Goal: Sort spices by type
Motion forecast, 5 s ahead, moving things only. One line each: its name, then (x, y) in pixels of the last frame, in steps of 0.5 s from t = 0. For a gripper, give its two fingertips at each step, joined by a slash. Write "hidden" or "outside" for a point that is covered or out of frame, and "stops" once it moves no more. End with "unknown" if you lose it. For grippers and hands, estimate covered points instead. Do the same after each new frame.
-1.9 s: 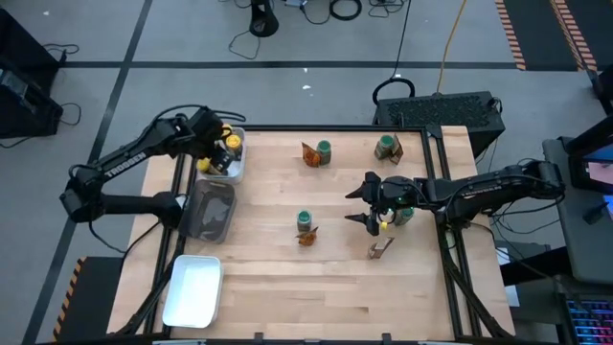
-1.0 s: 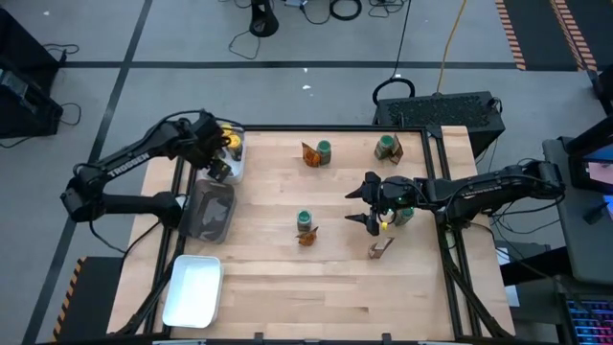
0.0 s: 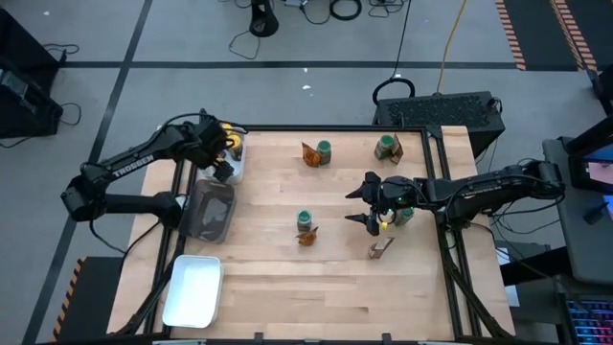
robot's left gripper: (211, 159)/(225, 171) (214, 161)/(229, 173) (216, 162)/(228, 173) (215, 159)/(226, 168) (213, 150)/(224, 158) (215, 149)/(227, 157) (214, 149)/(228, 159) (213, 148)/(227, 159) (211, 140)/(226, 151) (268, 134)/(274, 152) (301, 136)/(301, 155)

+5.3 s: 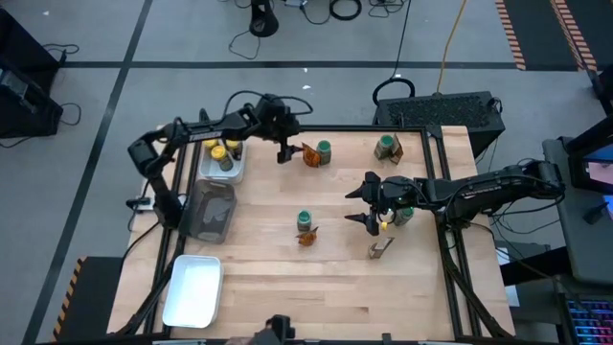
orange-brown spice bag: (310, 156) (310, 156) (310, 156) (311, 156) (309, 155) (285, 167) (256, 181) (220, 192) stops
robot's left gripper: (304, 132)/(304, 150) (307, 142)/(307, 158) (307, 146)/(307, 159) (306, 149)/(306, 154) (304, 151)/(304, 151) (290, 156)/(290, 156) (249, 179)/(249, 179) (213, 189)/(213, 189) stops

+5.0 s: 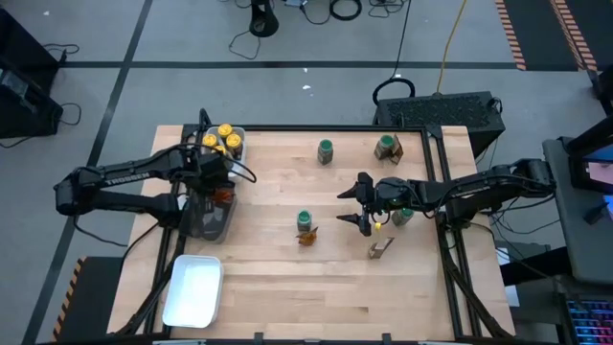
robot's left gripper: (213, 190)/(213, 191) (213, 186)/(213, 190) (213, 179)/(214, 185) (244, 183)/(244, 190) (265, 222)/(263, 228) (283, 242)/(282, 248) (293, 233)/(291, 247) (305, 231)/(303, 248) (304, 228)/(303, 245) (302, 231)/(302, 239) (300, 239)/(300, 239)

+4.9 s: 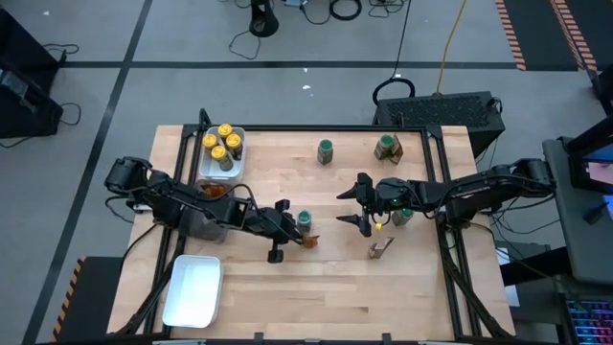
orange-brown spice bag: (308, 241) (282, 226) hidden hidden (215, 203) stops
robot's left gripper: (302, 238)/(302, 238) (275, 220)/(275, 220) (223, 196)/(223, 196) (211, 198)/(211, 198) stops

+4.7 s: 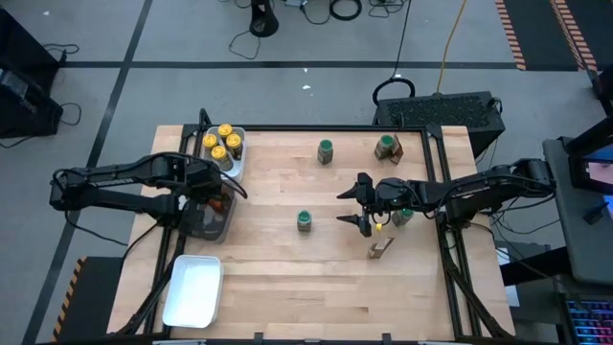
robot's left gripper: (213, 197)/(213, 197) (213, 192)/(213, 194) (212, 187)/(212, 190) (214, 176)/(215, 184) (218, 170)/(220, 184) (260, 173)/(260, 188) (291, 202)/(288, 218) (323, 233)/(318, 250) (332, 223)/(329, 239) (309, 194)/(307, 210) (280, 161)/(282, 178)
robot's right gripper: (336, 217)/(337, 198) (336, 217)/(337, 198) (336, 217)/(337, 198) (336, 217)/(337, 198) (337, 217)/(337, 198) (337, 217)/(337, 198) (336, 216)/(337, 198) (336, 205)/(340, 187) (344, 185)/(351, 167) (381, 151)/(395, 137) (397, 147)/(412, 135)

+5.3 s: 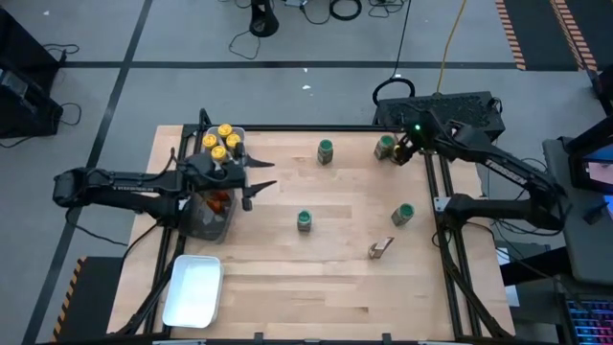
brown spice packet: (396, 150) hidden hidden hidden hidden (404, 167) stops
robot's right gripper: (397, 145)/(413, 136) (396, 152)/(410, 144) (395, 153)/(406, 147) (400, 152)/(403, 150) (405, 152)/(405, 152) (404, 148)/(404, 148) (406, 150)/(408, 150) (411, 151)/(423, 151) (401, 164)/(414, 164) (399, 165)/(410, 165) (402, 167)/(405, 167)

